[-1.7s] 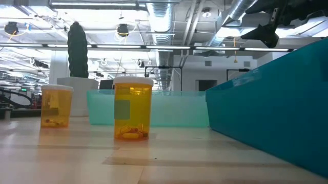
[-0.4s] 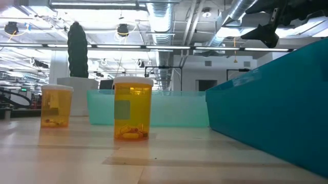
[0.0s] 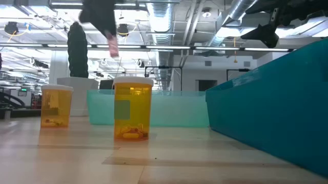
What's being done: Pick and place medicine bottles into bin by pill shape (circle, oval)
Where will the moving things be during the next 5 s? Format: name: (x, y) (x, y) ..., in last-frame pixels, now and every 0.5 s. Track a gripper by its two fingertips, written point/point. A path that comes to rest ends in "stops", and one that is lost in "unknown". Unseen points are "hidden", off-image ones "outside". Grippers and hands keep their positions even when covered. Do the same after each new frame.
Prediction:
robot's left gripper: (113, 40)/(116, 37) (130, 82)/(132, 82) (124, 98)/(125, 98) (127, 102)/(128, 103) (128, 102)/(130, 103) (132, 96)/(134, 97) (129, 69)/(131, 67) (150, 13)/outside (154, 61)/(146, 42) (162, 72)/(156, 55) (144, 96)/(134, 91)
robot's right gripper: (247, 15)/(243, 39) (247, 15)/(243, 39) (248, 15)/(243, 39) (249, 18)/(245, 42) (249, 18)/(245, 41) (248, 18)/(245, 42) (249, 18)/(245, 41) (250, 21)/(246, 44) (256, 21)/(250, 46) (258, 19)/(251, 44) (259, 22)/(253, 46)

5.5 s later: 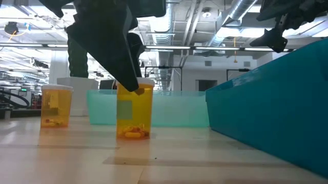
amber pill bottle with green label: (135, 108) (147, 95) (191, 58) (235, 22) (276, 37) hidden hidden hidden hidden hidden hidden
robot's left gripper: (142, 96)/(134, 93) (150, 84)/(147, 77) (200, 3)/outside outside (268, 29)/(284, 17) (278, 76)/(293, 75) (266, 86)/(278, 86) (266, 86)/(277, 87) (266, 86)/(277, 87) (267, 67)/(279, 64) (185, 39)/(184, 28)
robot's right gripper: (259, 22)/(253, 47) (259, 22)/(253, 47) (259, 22)/(253, 47) (261, 25)/(254, 49) (261, 27)/(255, 51) (262, 29)/(256, 53) stops

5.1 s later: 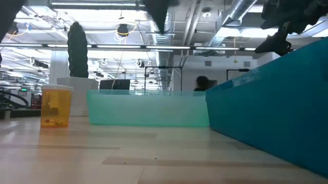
amber pill bottle with white cap: (56, 106) (56, 106) (56, 106) (56, 106) (56, 106) (54, 106) (54, 104) (110, 21) (185, 0) (225, 37) (228, 61)
robot's left gripper: (162, 36)/(152, 22) (70, 5)/outside (61, 69)/(53, 65) (75, 83)/(65, 83) (71, 92)/(57, 95) (64, 96)/(52, 97) (61, 97)/(52, 97) (110, 27)/(109, 8) outside (218, 35)/(228, 24) (222, 74)/(231, 69)
robot's right gripper: (263, 30)/(257, 53) (263, 30)/(257, 53) (263, 30)/(257, 53) (264, 31)/(257, 54) (265, 33)/(258, 55) (265, 33)/(259, 56) (265, 33)/(259, 56) (265, 33)/(259, 56) (265, 33)/(259, 56) (266, 36)/(260, 58) (266, 37)/(260, 59)

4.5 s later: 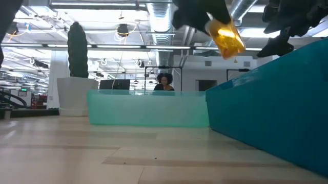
amber pill bottle with white cap: (225, 37) (228, 61) (231, 81) (231, 84) hidden hidden hidden hidden hidden hidden hidden
robot's left gripper: (218, 35)/(228, 24) (222, 74)/(231, 69) (225, 80)/(234, 77) (227, 79)/(235, 77) (235, 91)/(243, 91) (228, 95)/(234, 96) (232, 94)/(238, 95) (237, 92)/(245, 92) (221, 60)/(231, 52) (131, 6)/outside outside

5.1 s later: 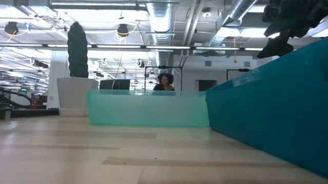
amber pill bottle with white cap: hidden hidden hidden hidden hidden (4, 40) hidden hidden (272, 18) (281, 66) hidden
robot's left gripper: outside outside outside outside outside outside outside outside (261, 21)/(279, 1) (271, 64)/(292, 52) (274, 61)/(296, 50)

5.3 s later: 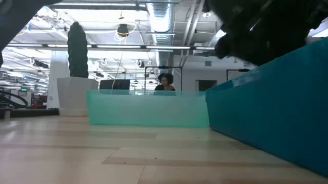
robot's left gripper: (284, 73)/(308, 65) (281, 88)/(303, 83) (272, 94)/(292, 92) (277, 91)/(302, 88) (270, 88)/(295, 83) (234, 30)/(251, 13) outside outside outside outside outside
robot's right gripper: (266, 42)/(261, 62) (266, 42)/(261, 62) (266, 43)/(261, 62) (266, 43)/(261, 62) (266, 43)/(261, 62) (266, 42)/(261, 62) (267, 42)/(263, 63) (273, 44)/(267, 65) stops

